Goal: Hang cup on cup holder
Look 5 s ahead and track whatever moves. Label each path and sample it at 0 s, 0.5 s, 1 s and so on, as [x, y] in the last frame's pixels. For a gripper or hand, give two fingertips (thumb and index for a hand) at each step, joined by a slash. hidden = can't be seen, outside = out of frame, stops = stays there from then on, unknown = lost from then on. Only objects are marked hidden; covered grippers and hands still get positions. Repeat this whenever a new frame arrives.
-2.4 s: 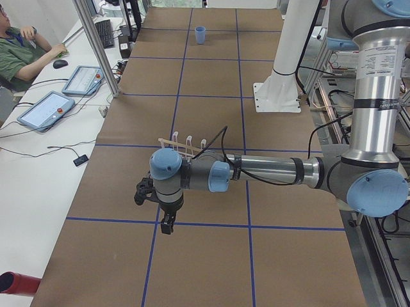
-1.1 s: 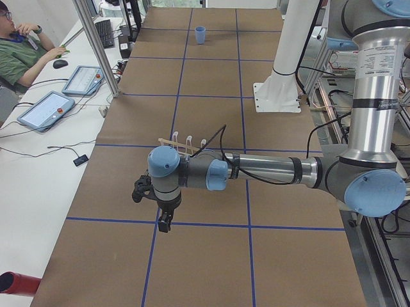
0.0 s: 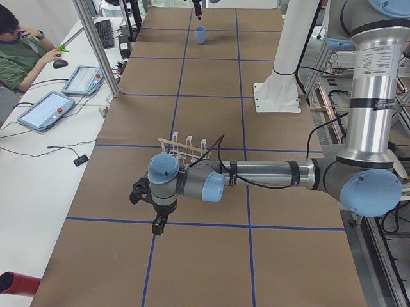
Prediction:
light blue cup: [200, 35] [200, 35] [200, 35] [200, 35] [199, 35] [198, 33] [193, 30] [194, 30] [197, 30] [206, 32] [211, 30]
hand (with wristwatch) on the left: [21, 34]/[17, 31] [21, 32]/[18, 26] [21, 29]/[20, 22] [20, 28]/[20, 20] [19, 28]/[19, 22] [19, 26]/[20, 21] [19, 25]/[21, 16] [20, 25]/[21, 15] [20, 25]/[21, 15] stops
robot's left gripper: [161, 232]/[171, 210] [160, 231]/[170, 210] [160, 230]/[170, 209] [160, 231]/[170, 209] [160, 230]/[169, 209] [159, 228]/[167, 206] [147, 205]/[155, 185] [147, 175]/[154, 154] [160, 144]/[164, 124] [174, 112]/[174, 91] [192, 78]/[189, 59]
robot's right gripper: [199, 22]/[197, 17] [198, 26]/[196, 21] [198, 29]/[196, 25] [199, 32]/[197, 29] [198, 32]/[198, 32] [197, 30]/[196, 29] [192, 26]/[192, 26] [194, 29]/[195, 29] [199, 28]/[199, 29] [207, 34]/[207, 34] [214, 36]/[214, 36]

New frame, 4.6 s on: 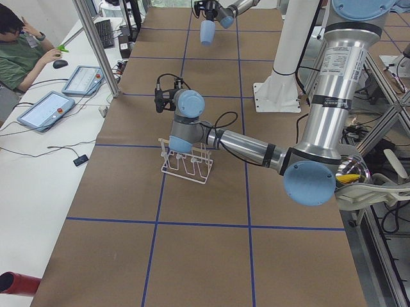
light blue cup: [207, 33] [212, 30] [217, 27] [219, 25] [220, 23] [220, 22] [220, 22] [219, 21] [219, 20] [206, 30] [187, 45]
robot's left gripper: [176, 106]/[176, 86] [194, 74]/[191, 55] [199, 58]/[195, 40] [206, 48]/[201, 30] [211, 43]/[206, 26] [216, 40]/[211, 23] [219, 37]/[214, 21] [219, 35]/[215, 22] [219, 33]/[216, 20] [199, 40]/[196, 26] [175, 55]/[173, 40]
robot's right gripper: [208, 35]/[208, 35] [215, 35]/[215, 36] [218, 32]/[218, 33] [220, 31]/[220, 32] [220, 30]/[220, 30] [220, 30]/[220, 31] [220, 31]/[220, 32] [221, 26]/[221, 34] [217, 21]/[217, 36] [202, 23]/[200, 34] [183, 22]/[182, 27]

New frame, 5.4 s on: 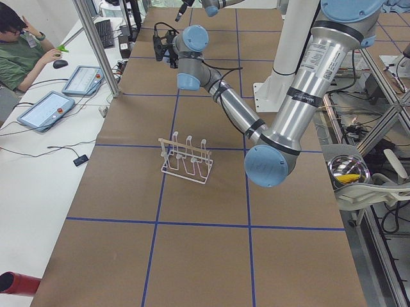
light blue cup: [172, 58] [163, 81] [160, 102] [167, 117] [169, 122] [172, 126] [174, 132] [176, 137] [177, 142] [177, 142] hidden
hand (with wristwatch) on the left: [24, 28]/[24, 17] [24, 28]/[24, 16] [25, 27]/[24, 17] [23, 26]/[22, 18] [28, 31]/[26, 23] [34, 35]/[30, 27] [36, 35]/[33, 27] [37, 32]/[36, 25] [35, 29]/[35, 22] [27, 25]/[25, 20] [31, 28]/[32, 23]
hand (bare wrist) on the right: [58, 51]/[62, 53] [58, 51]/[62, 53] [58, 51]/[62, 53] [58, 51]/[62, 53] [58, 51]/[62, 53] [58, 51]/[62, 53] [57, 50]/[62, 53] [57, 50]/[61, 52] [47, 47]/[51, 49] [12, 39]/[17, 37] [23, 40]/[28, 38]
robot's left gripper: [161, 68]/[159, 53] [155, 81]/[156, 67] [154, 102]/[156, 90] [161, 115]/[163, 104] [165, 120]/[167, 109] [166, 125]/[169, 115] [167, 131]/[169, 121] [167, 133]/[170, 120] [160, 137]/[167, 123] [162, 166]/[167, 149] [161, 199]/[163, 178]
robot's right gripper: [171, 16]/[170, 13] [174, 11]/[173, 5] [186, 8]/[184, 1] [188, 7]/outside [189, 9]/[188, 3] [189, 10]/[188, 4] [190, 10]/[188, 4] [190, 10]/[188, 4] [190, 10]/[189, 4] [193, 10]/[192, 4] [197, 8]/[197, 2]

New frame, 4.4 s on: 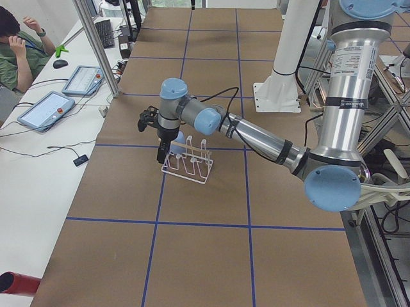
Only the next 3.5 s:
hand (with wristwatch) on the left: [26, 24]/[24, 19] [30, 28]/[31, 23] [35, 27]/[36, 21] [39, 25]/[41, 20] [44, 24]/[45, 18] stops
hand (bare wrist) on the right: [11, 38]/[15, 36] [22, 40]/[27, 38] [22, 40]/[27, 38] [21, 40]/[26, 37] [20, 39]/[24, 37] [18, 38]/[22, 35] stops
robot's left gripper: [161, 162]/[167, 146] [161, 195]/[163, 174] [162, 219]/[166, 197] [163, 225]/[169, 203] [164, 226]/[169, 203] [164, 226]/[169, 204] [167, 229]/[172, 206] [168, 229]/[172, 206]
robot's right gripper: [193, 10]/[192, 4] [197, 8]/[196, 2] [202, 4]/outside [205, 3]/outside stops

